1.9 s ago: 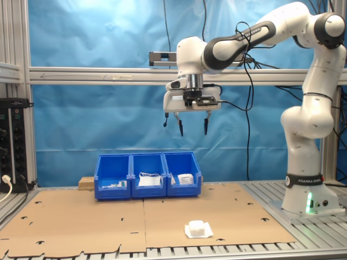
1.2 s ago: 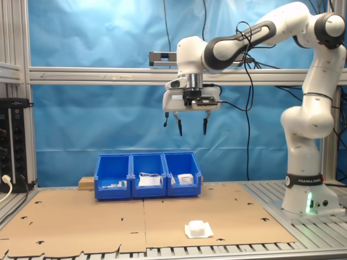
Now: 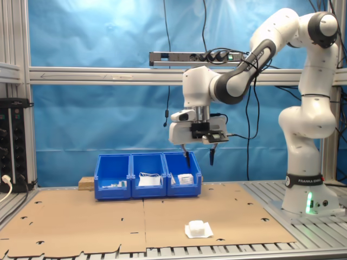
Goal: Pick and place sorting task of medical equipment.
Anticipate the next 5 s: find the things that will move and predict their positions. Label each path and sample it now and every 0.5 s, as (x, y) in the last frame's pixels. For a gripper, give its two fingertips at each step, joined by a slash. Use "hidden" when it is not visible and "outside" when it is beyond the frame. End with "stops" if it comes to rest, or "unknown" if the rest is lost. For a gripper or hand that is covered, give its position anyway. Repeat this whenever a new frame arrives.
gripper: (189, 168)/(211, 165) (200, 187)/(221, 184) (194, 198)/(215, 197) (188, 209)/(210, 207) (190, 217)/(212, 216) (189, 221)/(211, 219) (186, 224)/(208, 223) (189, 229)/(211, 227) (188, 229)/(210, 227) stops

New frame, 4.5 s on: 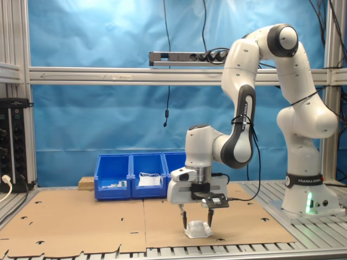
white wrapped gauze roll: (198, 229) (198, 229) (199, 229) (199, 228) (194, 216) (183, 191) (176, 164) (176, 148) (179, 142) (182, 140) (184, 138)
gripper: (186, 228)/(209, 226) (186, 228)/(208, 226) (190, 228)/(205, 226) (195, 227)/(198, 227) (190, 219)/(193, 219) (179, 192)/(182, 193) (171, 163)/(175, 164) (175, 147)/(178, 148) (181, 143)/(184, 143) (186, 141)/(188, 142) (186, 138)/(189, 139)

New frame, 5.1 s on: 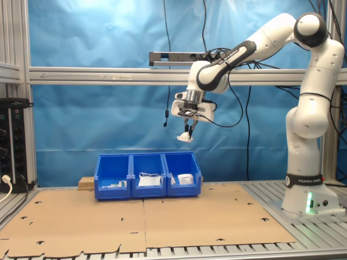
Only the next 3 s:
white wrapped gauze roll: (185, 138) (185, 138) (186, 140) (186, 140) (186, 140) (185, 160) (183, 181)
gripper: (186, 138)/(189, 138) (187, 139)/(189, 139) (188, 140)/(190, 140) (188, 140)/(190, 140) (188, 141)/(190, 141) (186, 139)/(191, 140) (182, 138)/(195, 141)

